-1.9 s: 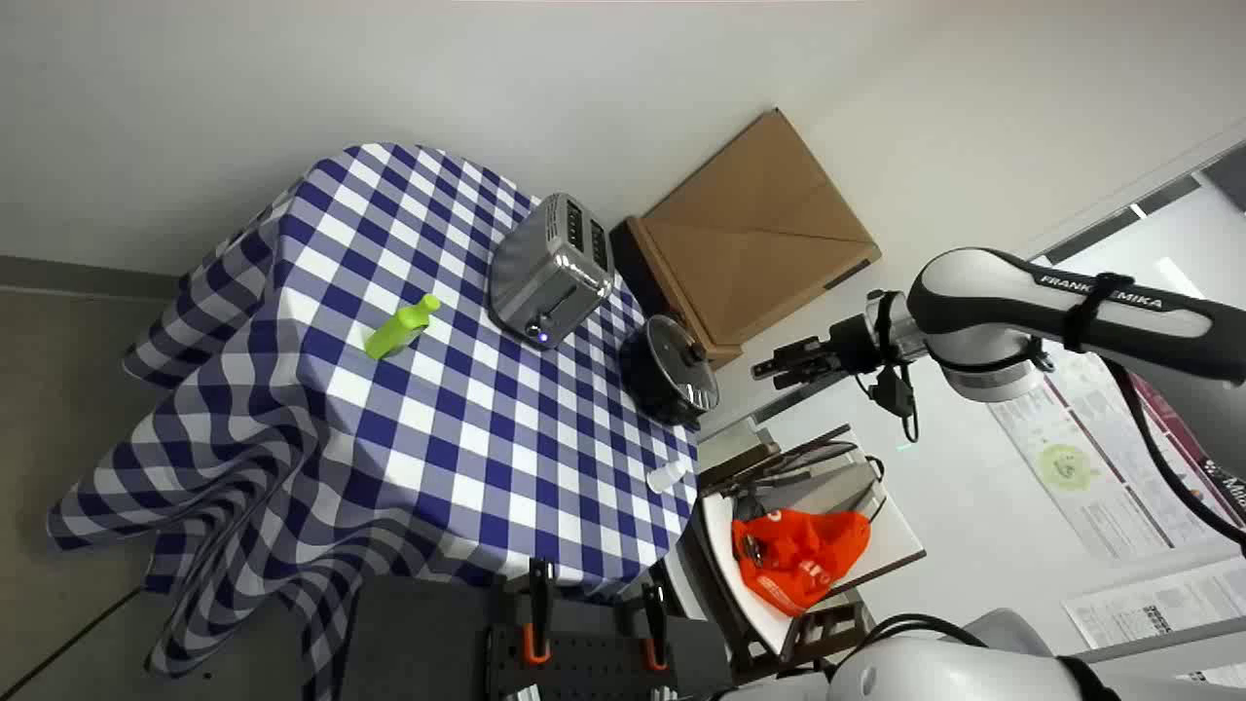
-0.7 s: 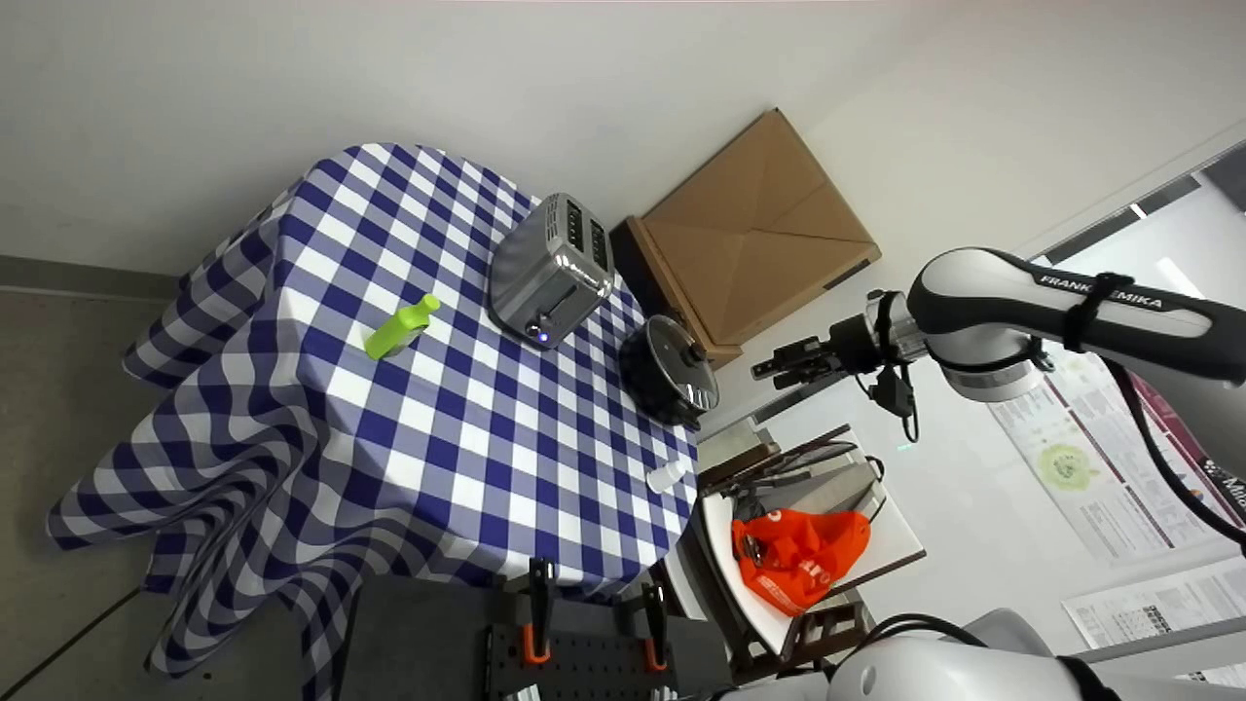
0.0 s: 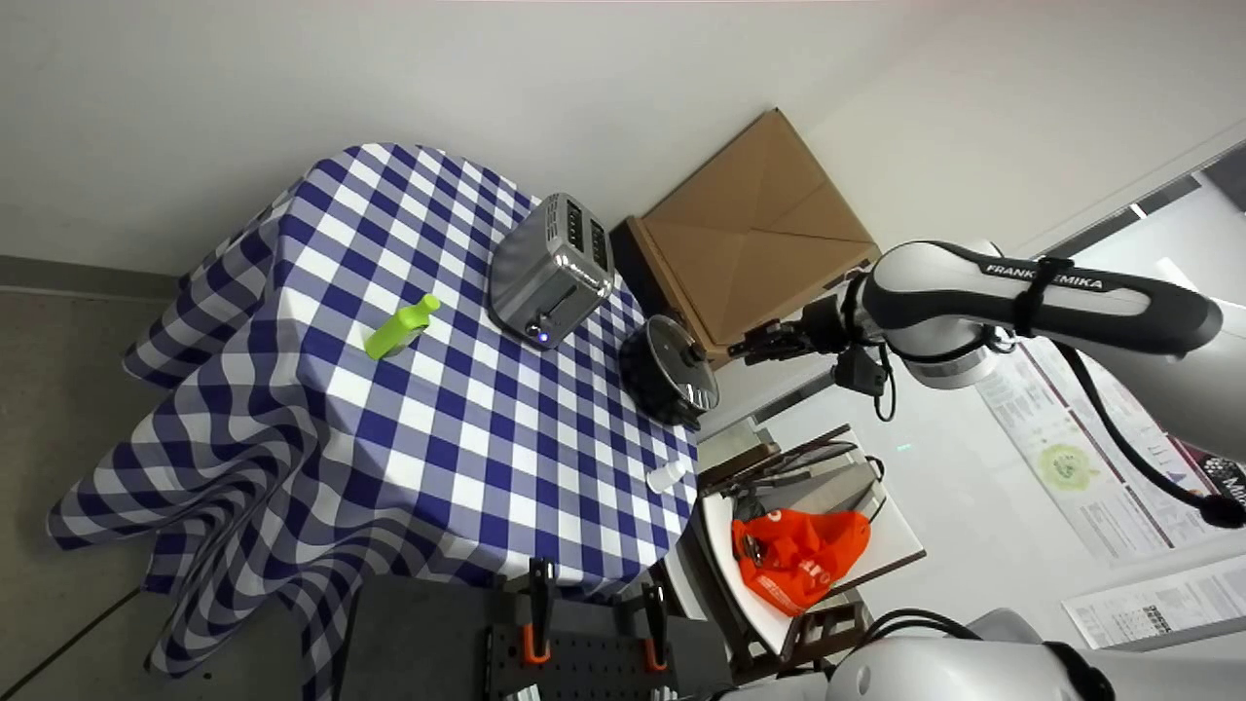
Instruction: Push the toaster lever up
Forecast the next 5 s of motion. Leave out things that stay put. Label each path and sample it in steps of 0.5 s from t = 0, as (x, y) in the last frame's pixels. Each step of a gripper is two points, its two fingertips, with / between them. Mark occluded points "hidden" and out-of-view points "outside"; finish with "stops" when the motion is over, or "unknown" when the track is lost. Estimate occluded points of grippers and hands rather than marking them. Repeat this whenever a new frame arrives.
gripper: (748, 360)/(730, 354) (702, 344)/(700, 344) (663, 350)/(663, 350) (623, 354)/(623, 354) (595, 350)/(595, 350) (564, 349)/(564, 349) (550, 353)/(549, 353) (541, 348)/(540, 348) stops

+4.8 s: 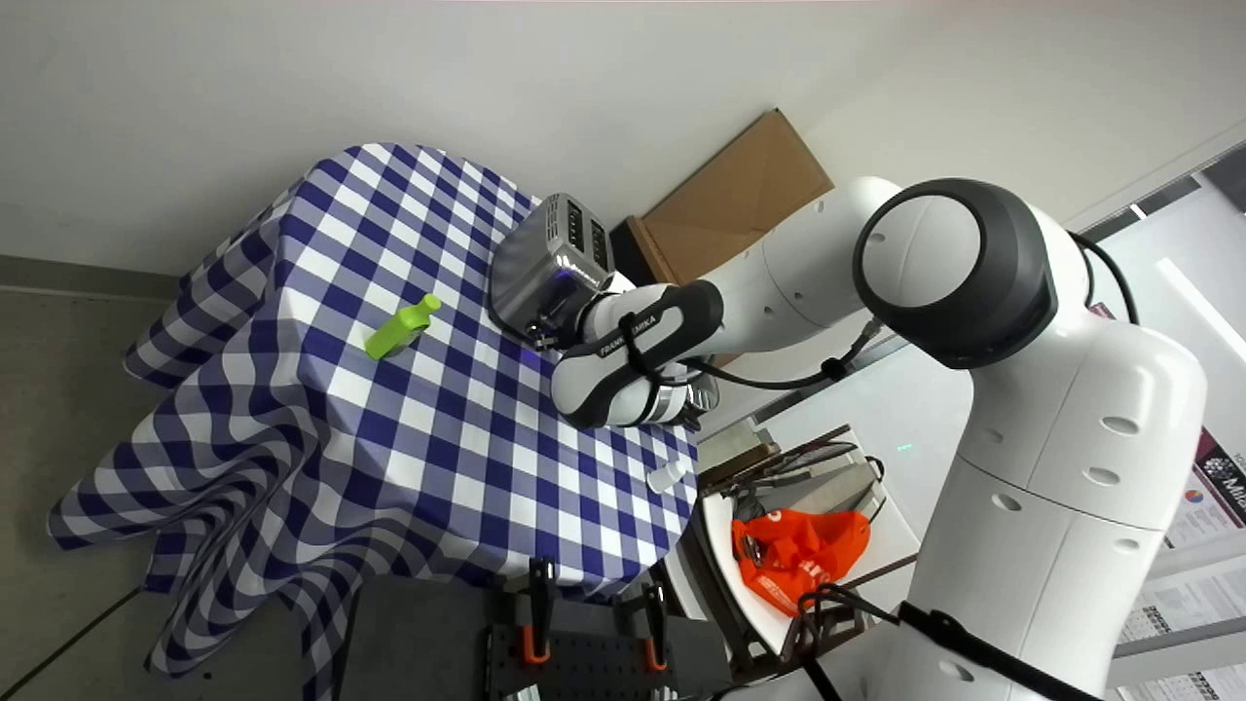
toaster lever: (541, 319) (541, 319) (541, 319) (541, 319) (540, 318) (539, 317) (539, 317) (539, 317) (554, 306) (568, 294) (568, 294)
gripper: (540, 341)/(539, 341) (538, 338)/(538, 339) (537, 340)/(536, 340) (538, 340)/(537, 340) (540, 335)/(539, 335) (540, 336)/(539, 336) (540, 339)/(539, 339) (539, 342)/(539, 342) (540, 338)/(539, 338) (532, 351)/(532, 351) (561, 355)/(560, 355)

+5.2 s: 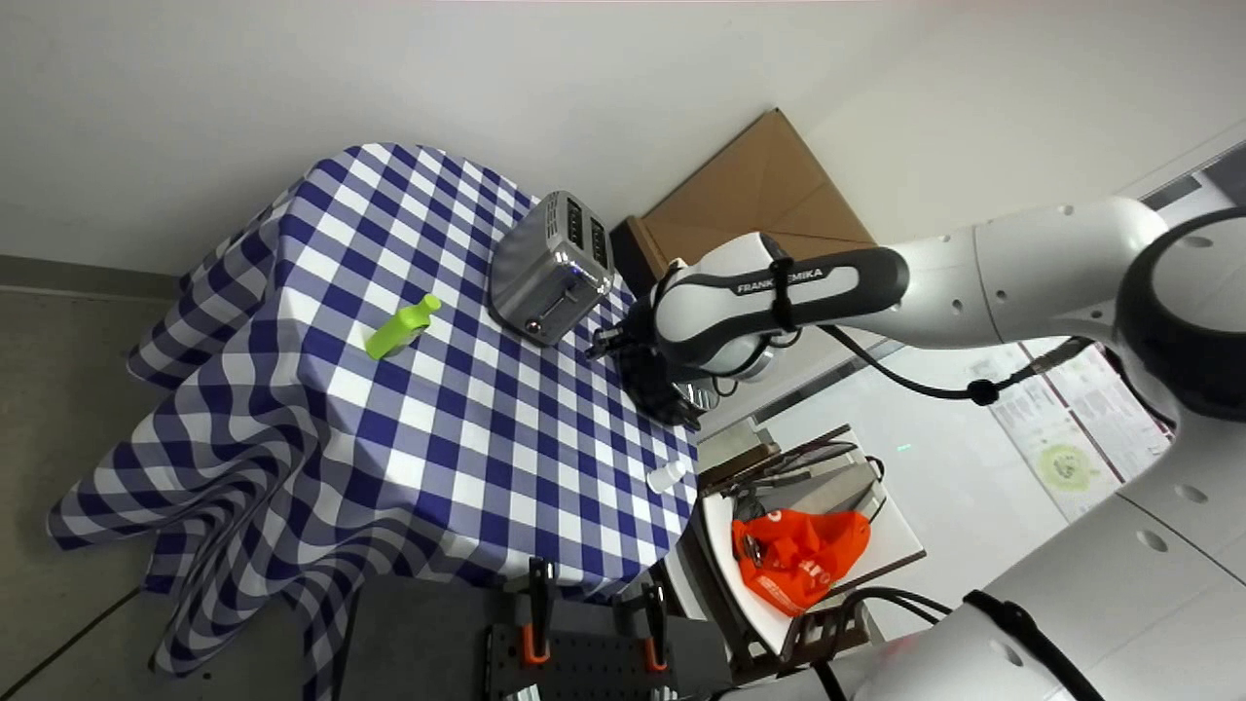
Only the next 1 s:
gripper: (588, 355)/(588, 355) (662, 352)/(661, 351) (715, 358)/(715, 358)

